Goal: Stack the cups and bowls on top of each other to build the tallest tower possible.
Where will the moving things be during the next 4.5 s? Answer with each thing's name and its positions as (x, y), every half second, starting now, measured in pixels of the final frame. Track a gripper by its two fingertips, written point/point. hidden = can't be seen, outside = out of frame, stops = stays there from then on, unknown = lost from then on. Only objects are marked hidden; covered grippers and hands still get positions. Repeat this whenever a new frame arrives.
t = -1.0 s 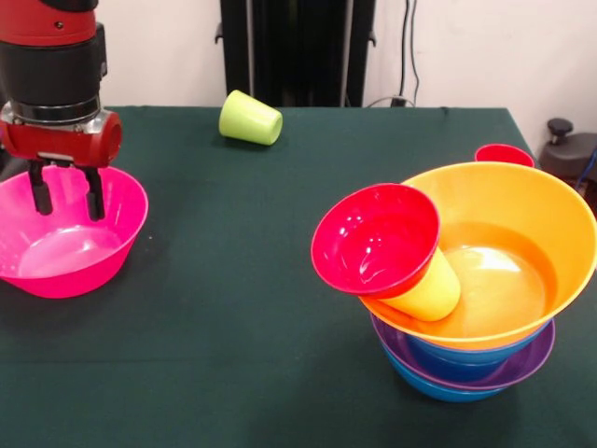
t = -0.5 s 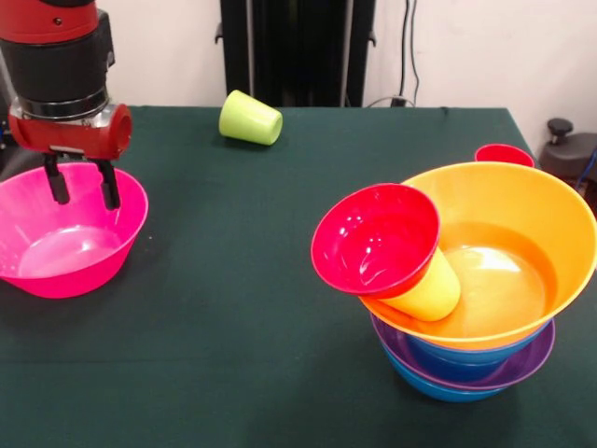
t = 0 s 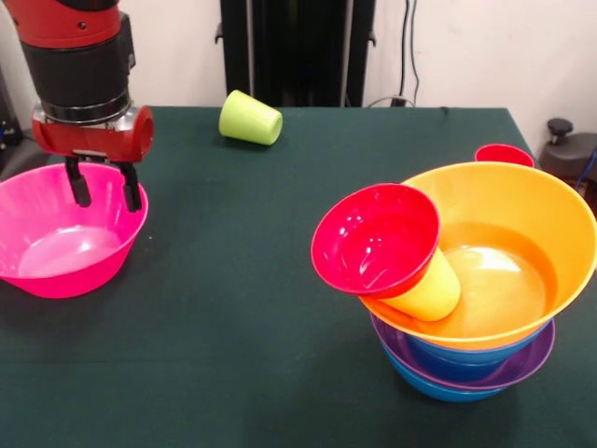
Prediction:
pink bowl: (67, 231) (67, 231) (67, 231) (67, 231) (65, 225) (62, 214) (56, 213) (49, 214) (42, 217) (35, 224)
gripper: (133, 210)/(96, 206) (151, 215)/(115, 211) (164, 222)/(129, 219) (162, 226)/(130, 222) (160, 237)/(129, 233) (154, 250)/(125, 245) (143, 250)/(122, 246) (131, 249)/(115, 245) (116, 251)/(105, 249) (97, 237)/(97, 237)

